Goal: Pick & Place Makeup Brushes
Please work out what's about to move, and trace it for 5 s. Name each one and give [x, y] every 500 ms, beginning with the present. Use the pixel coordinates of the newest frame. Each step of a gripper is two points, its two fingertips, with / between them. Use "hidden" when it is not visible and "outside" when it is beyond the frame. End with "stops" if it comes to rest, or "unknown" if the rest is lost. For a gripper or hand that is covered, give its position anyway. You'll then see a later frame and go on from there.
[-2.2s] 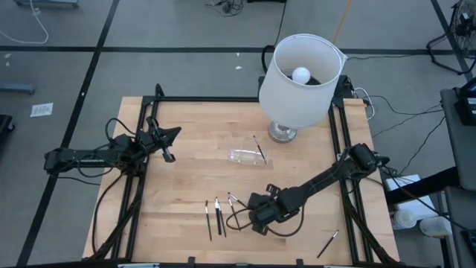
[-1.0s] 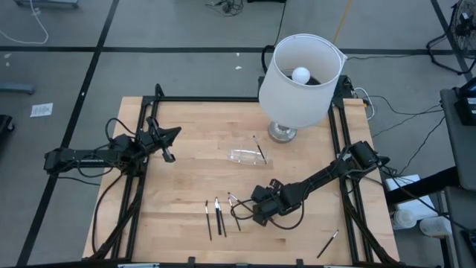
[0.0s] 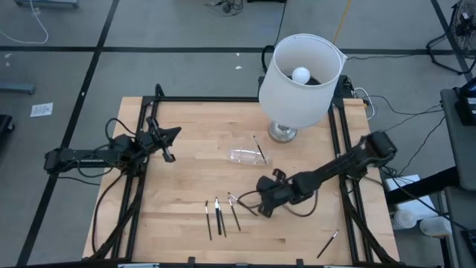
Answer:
thin black makeup brush: hidden [251, 188] [257, 177] [258, 178] [253, 181] [241, 167] [240, 155] [242, 152] [244, 150] stops
robot's right gripper: [260, 192]/[260, 192] [248, 186]/[248, 186] [254, 173]/[254, 173] [256, 173]/[256, 173] [251, 175]/[251, 175] [233, 161]/[233, 161] [233, 150]/[233, 150] [238, 143]/[238, 143] [240, 142]/[240, 142] [244, 142]/[244, 142] [244, 143]/[244, 143]

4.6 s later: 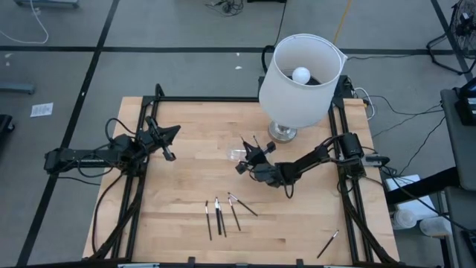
robot's left gripper: [180, 126]/[181, 127] [181, 126]/[181, 127] [181, 126]/[181, 127] [180, 126]/[181, 127] [181, 126]/[181, 127] [181, 126]/[181, 127] [181, 126]/[181, 127] [180, 126]/[180, 126] [181, 127]/[182, 128] [185, 134]/[185, 135] [187, 142]/[187, 143]
robot's right gripper: [244, 143]/[244, 143] [244, 143]/[244, 143] [245, 144]/[245, 144] [245, 145]/[245, 145] [243, 146]/[244, 146] [239, 147]/[241, 145] [234, 170]/[235, 168] [236, 194]/[236, 194] [238, 201]/[238, 201] [233, 211]/[233, 211] [238, 208]/[240, 204]

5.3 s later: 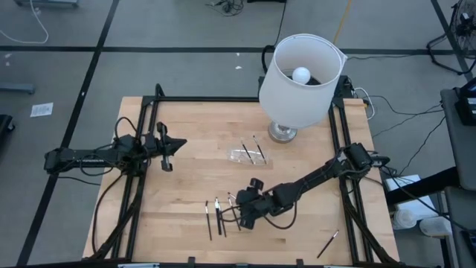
black makeup brush with silver ferrule: [243, 204] [243, 204] [243, 204] [243, 204] [243, 204] [243, 204] [244, 201] [233, 190] [234, 184] [235, 177] [245, 175]
robot's left gripper: [187, 140]/[187, 141] [187, 140]/[187, 141] [187, 140]/[187, 141] [187, 140]/[187, 141] [187, 140]/[187, 141] [187, 140]/[187, 141] [187, 140]/[187, 141] [185, 144]/[185, 145] [186, 154]/[185, 155] [200, 155]/[200, 156] [219, 163]/[219, 164]
robot's right gripper: [236, 209]/[239, 198] [238, 208]/[241, 198] [236, 209]/[239, 199] [235, 208]/[238, 198] [236, 206]/[240, 197] [238, 203]/[240, 199] [239, 200]/[239, 200] [228, 189]/[228, 188] [224, 189]/[224, 189] [224, 179]/[224, 179] [241, 163]/[241, 163]

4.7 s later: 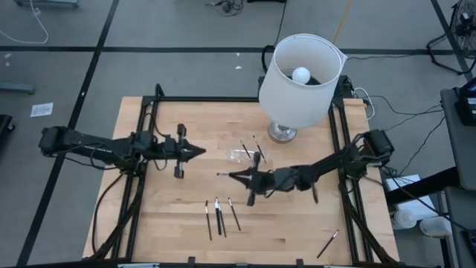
black makeup brush with silver ferrule: [236, 175] [251, 174] [250, 161] [245, 162] [239, 164] [236, 165] [234, 166] [223, 165] [201, 158] [196, 149] [191, 140]
robot's left gripper: [207, 151]/[207, 152] [219, 168]/[219, 169] [223, 166]/[222, 169] [225, 158]/[225, 171] [225, 163]/[224, 177] [225, 166]/[224, 175] [225, 169]/[224, 173] [223, 168]/[223, 169] [201, 153]/[201, 154] [195, 143]/[195, 144] [195, 139]/[195, 140]
robot's right gripper: [230, 174]/[230, 174] [244, 172]/[244, 172] [241, 163]/[241, 163] [237, 164]/[237, 164] [229, 164]/[229, 164] [228, 164]/[228, 164] [225, 165]/[225, 165] [223, 165]/[223, 164] [228, 164]/[228, 156] [266, 153]/[266, 150] [285, 162]/[285, 162]

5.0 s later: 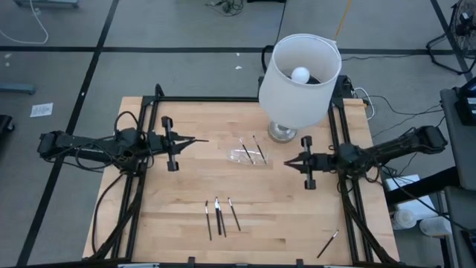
black makeup brush with silver ferrule: [191, 140] [205, 139] [219, 137] [225, 137] [227, 137] [228, 138] [228, 141] [228, 141] [228, 143] [228, 146] [228, 149]
robot's left gripper: [195, 139]/[195, 140] [194, 142]/[195, 143] [222, 135]/[222, 136] [228, 133]/[228, 134] [230, 135]/[230, 136] [230, 136]/[230, 137] [231, 140]/[232, 140] [232, 141]/[232, 141] [233, 141]/[233, 142] [231, 140]/[232, 141] [230, 137]/[233, 142]
robot's right gripper: [285, 162]/[285, 162] [300, 157]/[300, 157] stops

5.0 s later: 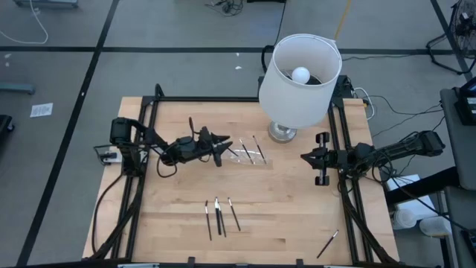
robot's left gripper: [230, 137]/[233, 142] [221, 129]/[224, 138] [198, 133]/[200, 138] [194, 136]/[194, 137] [194, 137]/[195, 139] [195, 146]/[195, 148] stops
robot's right gripper: [302, 156]/[302, 156] [302, 156]/[302, 156] [300, 158]/[300, 158] [296, 149]/[296, 149] [264, 172]/[264, 172] [234, 195]/[234, 195] [227, 211]/[228, 210] [229, 212]/[234, 202] [228, 214]/[233, 205] [236, 206]/[238, 202] [232, 205]/[233, 205]

